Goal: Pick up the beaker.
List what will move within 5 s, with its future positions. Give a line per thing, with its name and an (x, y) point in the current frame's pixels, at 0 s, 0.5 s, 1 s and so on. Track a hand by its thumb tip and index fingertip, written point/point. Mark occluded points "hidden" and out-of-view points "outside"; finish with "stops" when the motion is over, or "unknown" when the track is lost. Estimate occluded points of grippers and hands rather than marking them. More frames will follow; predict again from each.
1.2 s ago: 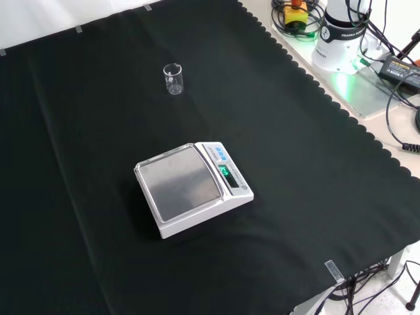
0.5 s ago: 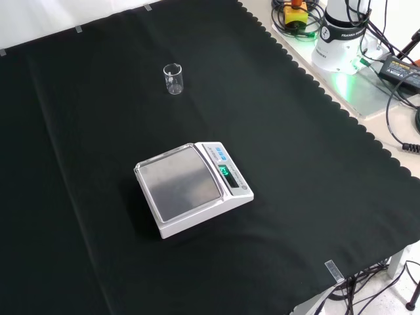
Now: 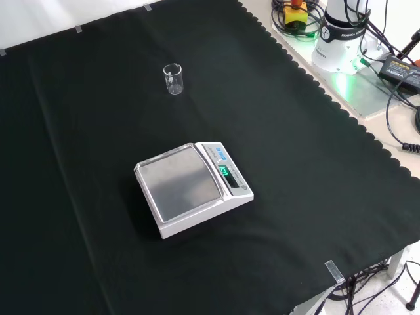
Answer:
white robot hand: outside (213, 1)/(170, 0) (208, 24)/(165, 16) (207, 37)/(166, 30) (207, 51)/(167, 46) (203, 58)/(165, 51) (197, 61)/(159, 54) (185, 59)/(149, 53) (170, 56)/(137, 51) (172, 63)/(140, 59) (176, 70)/(144, 67)

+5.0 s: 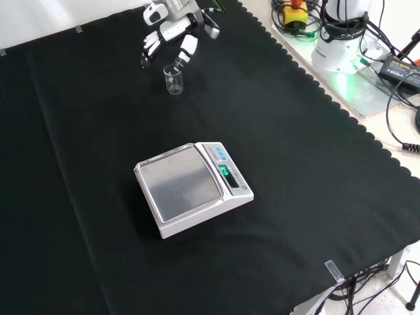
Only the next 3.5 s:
clear glass beaker: (173, 79) (174, 79) (177, 79) (181, 77) (181, 68) (181, 51) (182, 27) (182, 14)
white robot hand: (176, 70)/(144, 67) (182, 77)/(151, 75) (187, 82)/(159, 80) (191, 83)/(167, 78) (193, 76)/(166, 69) (194, 58)/(165, 51) (196, 32)/(166, 27) (197, 17)/(166, 15)

